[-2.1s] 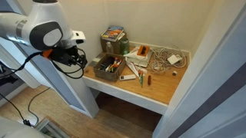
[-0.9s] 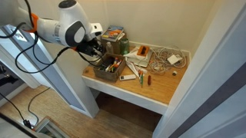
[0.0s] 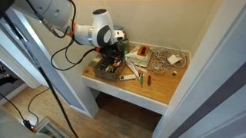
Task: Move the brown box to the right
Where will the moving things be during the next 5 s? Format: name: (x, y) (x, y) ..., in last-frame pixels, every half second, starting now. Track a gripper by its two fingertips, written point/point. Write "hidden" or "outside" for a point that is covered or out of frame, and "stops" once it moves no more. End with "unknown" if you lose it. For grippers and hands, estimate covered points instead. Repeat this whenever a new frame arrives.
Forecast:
brown box of pens and tools: (110, 67) (110, 67) (110, 67) (110, 67) (110, 68) (110, 68) (108, 67) (106, 66) (103, 62) (107, 56) (110, 53)
gripper: (121, 59)/(112, 56) (123, 61)/(113, 58) (124, 67)/(115, 64) (124, 69)/(117, 67) (124, 70)/(119, 69) (121, 70)/(120, 69) (120, 69)/(118, 69) (117, 65)/(115, 65) (116, 64)/(114, 63) (121, 57)/(120, 56) (126, 54)/(124, 53)

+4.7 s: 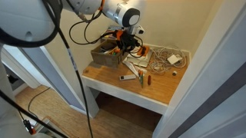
brown box of pens and tools: (109, 54) (111, 52) (114, 55) (120, 55) (130, 54) (140, 57) (151, 60) (159, 63) (163, 66) (164, 69) (163, 73)
gripper: (124, 55)/(122, 54) (125, 54)/(123, 53) (126, 57)/(124, 56) (133, 57)/(132, 56) (147, 53)/(145, 52) (158, 59)/(156, 58) (168, 59)/(166, 58) (176, 60)/(174, 60) (181, 63)/(178, 63) (181, 67)/(178, 67) (180, 71)/(177, 71)

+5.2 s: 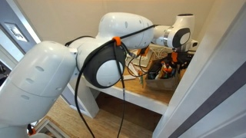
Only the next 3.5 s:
brown box of pens and tools: (163, 74) (159, 74) (156, 74) (152, 74) (152, 75) (154, 76) (156, 76) (158, 76)
gripper: (179, 73)/(177, 73) (177, 74)/(174, 74) (171, 74)/(169, 74) (167, 76)/(165, 76) (167, 77)/(165, 77) (169, 77)/(163, 76) (168, 62)/(156, 61) (163, 57)/(151, 56)

